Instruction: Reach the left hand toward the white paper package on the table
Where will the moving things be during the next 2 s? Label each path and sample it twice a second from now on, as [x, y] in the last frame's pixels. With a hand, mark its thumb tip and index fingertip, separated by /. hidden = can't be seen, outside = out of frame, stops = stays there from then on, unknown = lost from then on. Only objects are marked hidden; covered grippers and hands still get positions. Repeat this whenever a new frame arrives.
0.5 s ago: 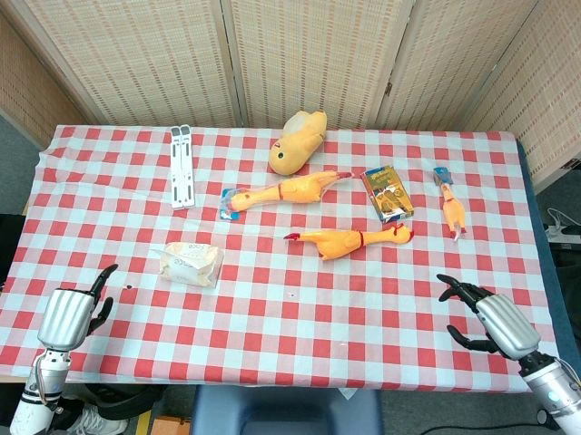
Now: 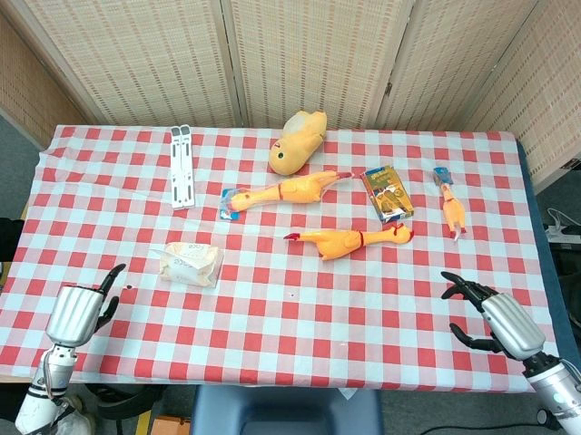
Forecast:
left robot hand: [116, 297]/[124, 265] [151, 274]/[163, 246] [168, 265]/[176, 246] [167, 258]/[174, 240] [147, 252]/[150, 239]

